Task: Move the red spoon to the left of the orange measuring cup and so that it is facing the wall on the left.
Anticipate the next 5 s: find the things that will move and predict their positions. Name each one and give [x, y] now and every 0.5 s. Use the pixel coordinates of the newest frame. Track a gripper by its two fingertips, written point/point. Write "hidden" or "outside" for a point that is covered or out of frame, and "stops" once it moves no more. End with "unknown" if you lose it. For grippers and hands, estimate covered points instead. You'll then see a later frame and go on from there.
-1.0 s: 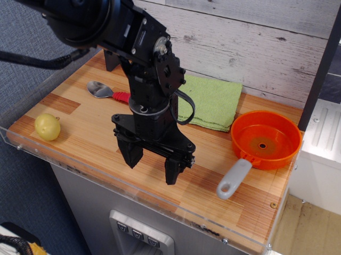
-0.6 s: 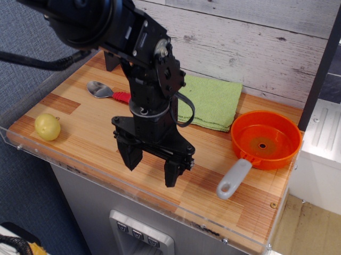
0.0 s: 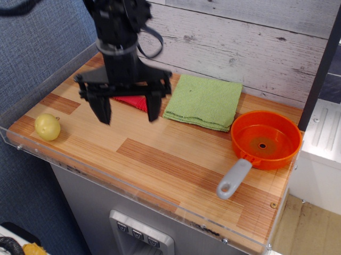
red-handled spoon: [123, 97] [123, 97] [123, 97] [123, 97] [123, 97] [121, 99] [116, 93] [109, 88] [104, 89] [129, 114] [153, 139]
black robot gripper: [107, 124]/[152, 121] [102, 106]/[143, 93] [108, 104]/[141, 87] [113, 107]/[139, 88] [115, 110]/[136, 93] [119, 108]/[129, 97] [114, 101]/[124, 92] [105, 97]/[117, 86] [99, 98]/[112, 87] [124, 124]/[138, 112] [150, 150]/[164, 137]

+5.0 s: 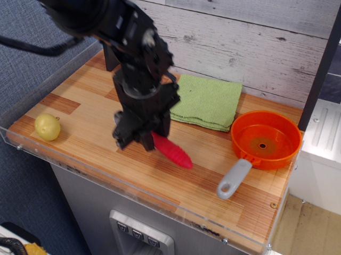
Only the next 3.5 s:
red-handled spoon: [153, 139] [172, 163] [182, 174] stops
black robot gripper: [150, 150]/[164, 137] [168, 174]/[183, 161] [178, 185]/[194, 172] [176, 185]/[198, 167] [163, 174]/[193, 151] [131, 154]/[170, 137] [82, 126]/[127, 132] [50, 113]/[86, 129]

